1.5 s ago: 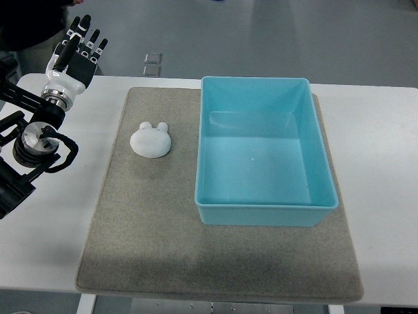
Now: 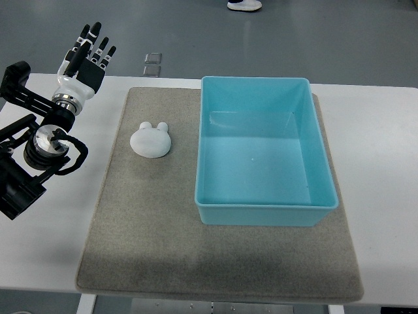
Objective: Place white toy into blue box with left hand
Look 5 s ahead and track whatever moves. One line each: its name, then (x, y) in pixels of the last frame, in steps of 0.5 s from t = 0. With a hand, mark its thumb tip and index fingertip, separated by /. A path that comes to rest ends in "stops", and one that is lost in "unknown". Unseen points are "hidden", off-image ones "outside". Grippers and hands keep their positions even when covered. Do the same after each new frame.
white bunny plush toy: (151, 141) (151, 141) (151, 141) (151, 141) (151, 141) (151, 142) (150, 144) (151, 140) (154, 93) (216, 120) (246, 158)
black and white robot hand: (88, 43)/(98, 24) (113, 36)/(99, 32) (121, 39)/(105, 30) (170, 105)/(166, 52) (144, 145)/(160, 92) (145, 149)/(160, 109) (146, 153)/(159, 124) (148, 148)/(158, 129) (152, 101)/(159, 79) (211, 128)/(223, 105) (233, 165)/(256, 129)

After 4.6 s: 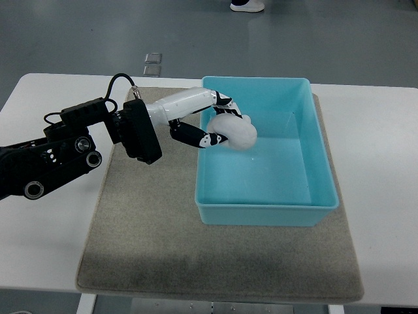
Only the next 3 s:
white bunny plush toy: (233, 131) (248, 162) stops
black and white robot hand: (227, 139)/(241, 116) (232, 168)/(259, 124) (218, 119)/(223, 56) (172, 63)/(153, 24) (128, 41)/(105, 30) (118, 33)/(96, 29) (118, 31)/(96, 26)

